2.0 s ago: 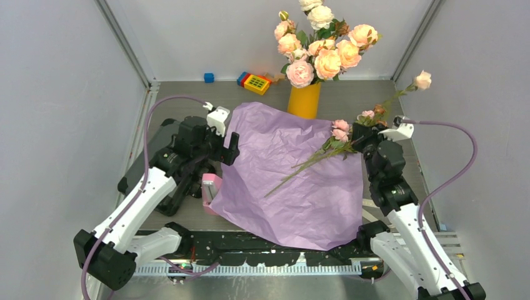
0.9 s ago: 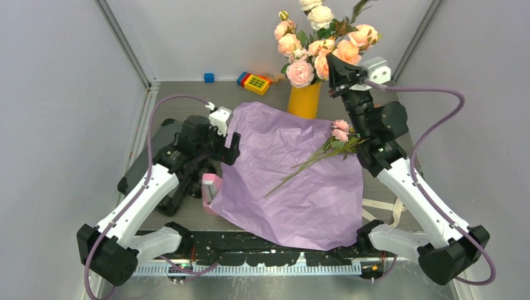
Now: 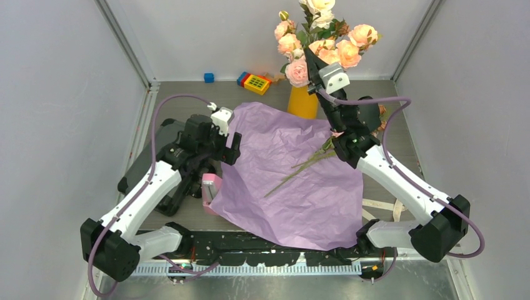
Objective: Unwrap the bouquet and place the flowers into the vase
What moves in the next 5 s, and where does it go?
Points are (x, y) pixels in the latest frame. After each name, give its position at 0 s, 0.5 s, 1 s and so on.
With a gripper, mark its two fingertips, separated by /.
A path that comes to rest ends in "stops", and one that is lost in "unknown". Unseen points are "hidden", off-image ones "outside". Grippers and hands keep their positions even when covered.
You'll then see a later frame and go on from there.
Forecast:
cream rose stem: (316, 45) (307, 47) (305, 48) (314, 48) (322, 51) (327, 55) (323, 60) (319, 65) (317, 68) stops
robot's right gripper: (305, 47)/(305, 47) (300, 48)/(300, 48) (299, 55)/(299, 55) (306, 63)/(306, 63) (315, 67)/(315, 67) (319, 69)/(319, 69) (313, 75)/(313, 75) (310, 81)/(310, 81) (307, 90)/(307, 90) (307, 96)/(316, 94) (318, 112)/(332, 110)

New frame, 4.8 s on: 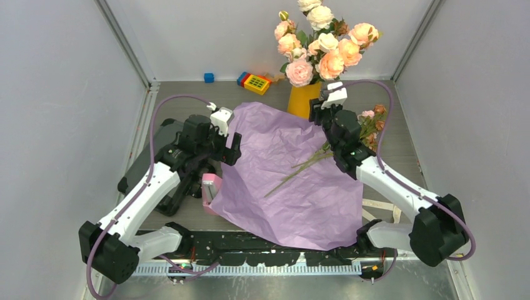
brown rose stem: (344, 141) (344, 141) (344, 141) (344, 141) (344, 141) (345, 140) (346, 138) (348, 136) (343, 149) stops
pink rose stem with bud: (332, 146) (332, 146) (332, 146) (332, 146) (332, 146) (335, 146) (339, 147) (344, 148) (339, 162) stops
robot's left gripper: (219, 143)/(240, 153) (219, 143)/(240, 153) (218, 142)/(239, 152) (218, 142)/(239, 152) (218, 142)/(239, 152) (218, 142)/(239, 152) (218, 142)/(239, 152) (221, 143)/(241, 152) (255, 152)/(272, 160) (263, 157)/(280, 165) (264, 159)/(281, 166)
robot's right gripper: (311, 101)/(324, 98) (333, 124)/(347, 126) (357, 147)/(365, 157) (353, 143)/(360, 156) (354, 143)/(361, 155) (356, 143)/(359, 148) (363, 140)/(363, 140) (367, 131)/(367, 131) (359, 136)/(363, 141) (357, 148)/(365, 158) (336, 149)/(346, 157)

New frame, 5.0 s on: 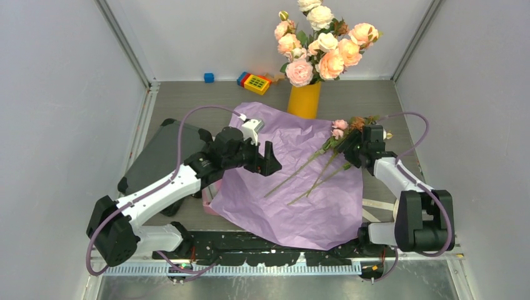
brown rose stem: (342, 152) (342, 152) (342, 152) (343, 148) (351, 136) (375, 102) (388, 55) (357, 38) (327, 44) (319, 45) (320, 44)
robot's left gripper: (264, 159)/(281, 166) (262, 158)/(280, 165) (260, 159)/(277, 166) (258, 160)/(276, 166) (255, 160)/(274, 168) (221, 135)/(241, 141) (211, 139)/(232, 144) stops
robot's right gripper: (336, 148)/(346, 157) (337, 141)/(346, 149) (342, 136)/(350, 144) (348, 134)/(352, 138) (354, 129)/(354, 130) (372, 103)/(372, 103) (380, 70)/(380, 70) (355, 45)/(355, 45) (315, 49)/(315, 49) (317, 40)/(317, 40) (325, 33)/(325, 33)

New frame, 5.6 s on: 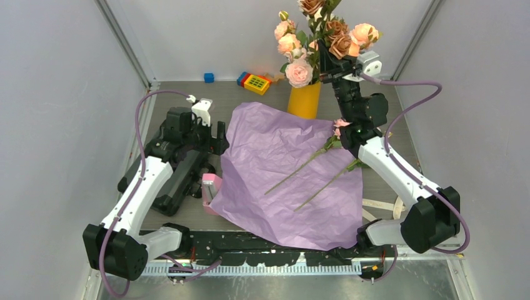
brown rose stem: (321, 44) (321, 46) (320, 49) (319, 53) (319, 56) (319, 60) (319, 63) stops
robot's right gripper: (321, 40)/(321, 40) (321, 47)/(321, 47) (320, 52)/(320, 52) (317, 60)/(317, 60) (315, 66)/(315, 66) (313, 70)/(316, 70) (310, 78)/(320, 76) (313, 88)/(329, 85) (326, 100)/(343, 100) (373, 122)/(388, 131) (373, 148)/(383, 161)

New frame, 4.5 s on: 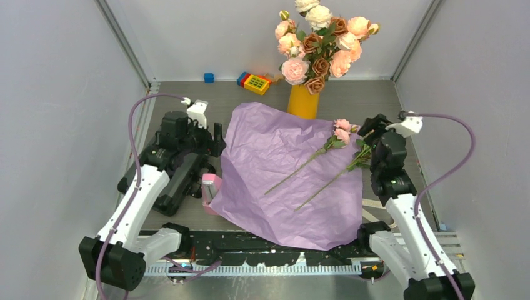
pink rose stem with bud: (344, 166) (344, 166) (344, 166) (345, 166) (345, 166) (345, 166) (352, 155) (366, 135) (379, 115) (389, 87) (407, 52)
robot's right gripper: (368, 119)/(384, 128) (374, 148)/(385, 161) (365, 151)/(377, 168) (360, 155)/(370, 173) (360, 148)/(368, 164) (362, 151)/(365, 159) (365, 151)/(365, 152) (370, 144)/(371, 145) (397, 117)/(398, 118) (391, 76)/(393, 77) (405, 52)/(406, 53)

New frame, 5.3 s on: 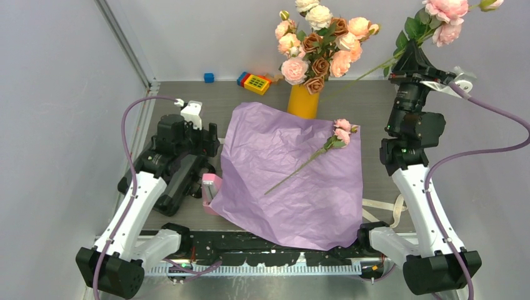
cream rose stem: (326, 67) (326, 67) (326, 67) (325, 67) (324, 67) (322, 68) (321, 68) (321, 69) (321, 69) (319, 73) (317, 74)
pink rose stem with bud: (422, 35) (413, 32) (406, 31) (396, 32) (380, 33) (364, 34) (350, 33) (343, 29) (341, 30) (333, 42) (329, 47)
robot's right gripper: (414, 40)/(416, 41) (419, 27)/(421, 28) (416, 25)/(417, 26) (404, 17)/(406, 18) (373, 18)/(375, 18) (368, 15)/(370, 15) (360, 8)/(362, 8) outside outside (339, 20)/(341, 19) (334, 30)/(336, 29)

